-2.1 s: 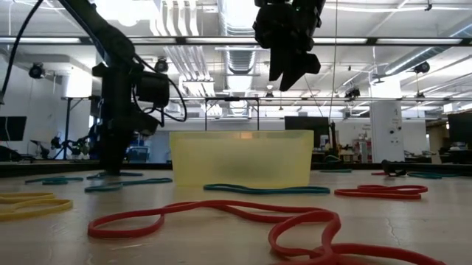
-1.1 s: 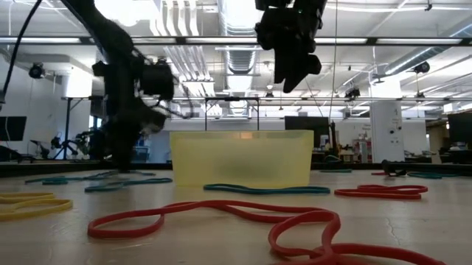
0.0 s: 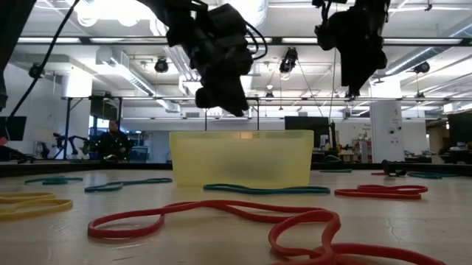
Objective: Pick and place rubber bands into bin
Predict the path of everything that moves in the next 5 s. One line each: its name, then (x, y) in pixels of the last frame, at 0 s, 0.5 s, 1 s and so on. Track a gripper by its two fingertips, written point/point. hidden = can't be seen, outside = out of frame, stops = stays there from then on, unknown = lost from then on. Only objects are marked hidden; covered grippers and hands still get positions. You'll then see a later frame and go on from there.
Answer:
red rubber band: (383, 174) (383, 174) (383, 174) (383, 174) (383, 174) (383, 174) (378, 171) (366, 163) hidden hidden hidden
robot's left gripper: (239, 114)/(242, 107) (195, 80)/(200, 75) (165, 103)/(170, 98) (176, 100)/(181, 96) (177, 100)/(182, 96) (177, 101)/(182, 96) (176, 102)/(180, 97) (176, 102)/(180, 97) (178, 101)/(182, 97) (151, 125)/(154, 119) (126, 143)/(125, 139)
robot's right gripper: (345, 88)/(351, 94) (280, 118)/(292, 122) (332, 146)/(342, 145) (365, 168)/(386, 164) (376, 177)/(397, 177) (389, 178)/(396, 178) (386, 177)/(386, 177) (331, 140)/(331, 140) (262, 86)/(262, 86) (240, 90)/(254, 99) (323, 71)/(327, 81)

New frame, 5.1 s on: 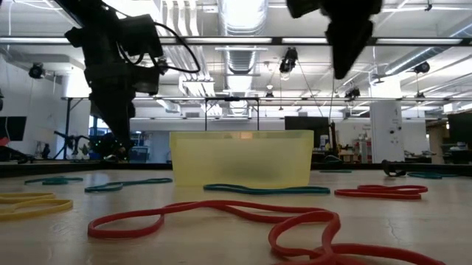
red rubber band: (381, 191) (381, 191) (381, 191) (384, 191) (378, 193) (383, 195) (304, 132) (259, 91) (249, 133) hidden hidden
robot's left gripper: (126, 143)/(125, 139) (132, 141)/(128, 137) (137, 140)/(134, 137) (152, 123)/(154, 116) (157, 99)/(160, 89) (172, 90)/(175, 79) (178, 88)/(181, 77) (176, 88)/(179, 77) (158, 82)/(162, 68) (157, 51)/(163, 30) outside
robot's right gripper: (340, 70)/(341, 80) (457, 124)/(420, 130) (447, 171)/(404, 168) (466, 213)/(418, 201) (415, 230)/(395, 222) (392, 233)/(391, 233) (313, 115)/(313, 115) (245, 92)/(245, 92) (248, 85)/(254, 94) outside/(288, 12) outside

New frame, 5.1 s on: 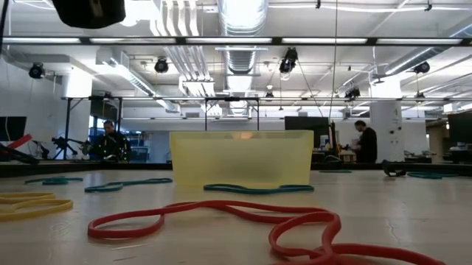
robot's left gripper: outside outside outside outside outside outside outside outside (180, 33)/(182, 12) (84, 116)/(86, 112) (67, 154)/(71, 157)
robot's right gripper: outside outside outside outside outside outside outside outside outside/(275, 17) (276, 46)/(289, 55) (279, 52)/(289, 61)

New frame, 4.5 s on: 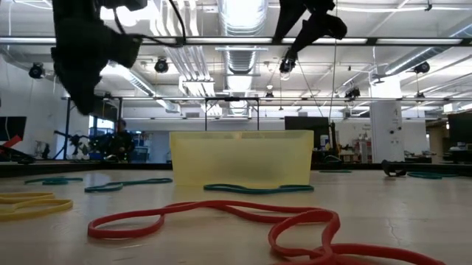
black curled band: (394, 169) (394, 169) (394, 169) (394, 169) (394, 169) (394, 169) (394, 169) (394, 169) (394, 169) (394, 169) (369, 170)
robot's left gripper: (84, 116)/(86, 112) (67, 154)/(71, 157) (57, 171)/(62, 175) (55, 187)/(58, 188) (120, 150)/(120, 150) (222, 63)/(222, 63) (223, 83)/(229, 73) (154, 129)/(156, 119) (163, 94)/(166, 81) (166, 92)/(170, 79) (166, 92)/(170, 79)
robot's right gripper: (276, 46)/(289, 55) (279, 52)/(289, 61) (279, 51)/(289, 61) (278, 51)/(288, 61) (278, 52)/(289, 61) (299, 63)/(307, 69) (312, 67)/(318, 71) (314, 73)/(319, 76) (380, 132)/(389, 130) (382, 165)/(396, 159) (385, 177)/(389, 174)

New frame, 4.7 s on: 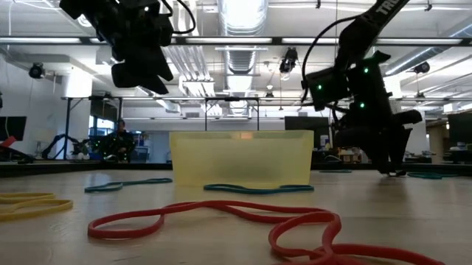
black curled band: (394, 169) (352, 171) (310, 172) (268, 174) (260, 176) stops
teal rubber band: (336, 171) (336, 171) (336, 171) (336, 171) (336, 171) (336, 171) (336, 171) (336, 168) (322, 142) (296, 72) hidden
robot's right gripper: (385, 173)/(397, 167) (369, 161)/(369, 161) (276, 65)/(276, 66) (264, 77)/(273, 84) (324, 128)/(330, 125) (333, 161)/(336, 160) (341, 174)/(343, 174) (343, 177)/(343, 177) (319, 122)/(319, 122) (271, 40)/(271, 40) (257, 76)/(261, 83)

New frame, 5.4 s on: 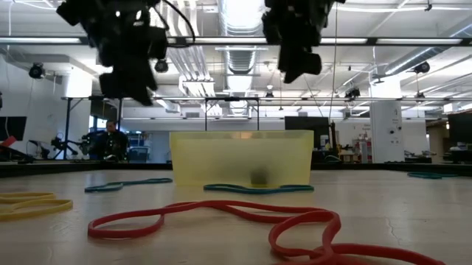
teal rubber band: (128, 185) (128, 185) (128, 185) (128, 184) (129, 185) (141, 170) (223, 98) (246, 118) hidden hidden hidden
robot's left gripper: (150, 106)/(154, 92) (120, 163)/(127, 157) (126, 178)/(134, 174) (131, 187)/(140, 185) (123, 208)/(125, 209) (164, 151)/(164, 151) (219, 65)/(219, 65) (249, 102)/(254, 98) (233, 77)/(244, 65) (221, 63)/(231, 49) (219, 63)/(229, 48)
robot's right gripper: (280, 69)/(285, 82) (301, 81)/(304, 89) (303, 83)/(305, 90) (303, 84)/(305, 90) (303, 84)/(305, 90) (303, 84)/(305, 90) (303, 86)/(305, 91) (336, 85)/(335, 88) (413, 122)/(420, 121) (422, 160)/(426, 156) (432, 173)/(431, 168)

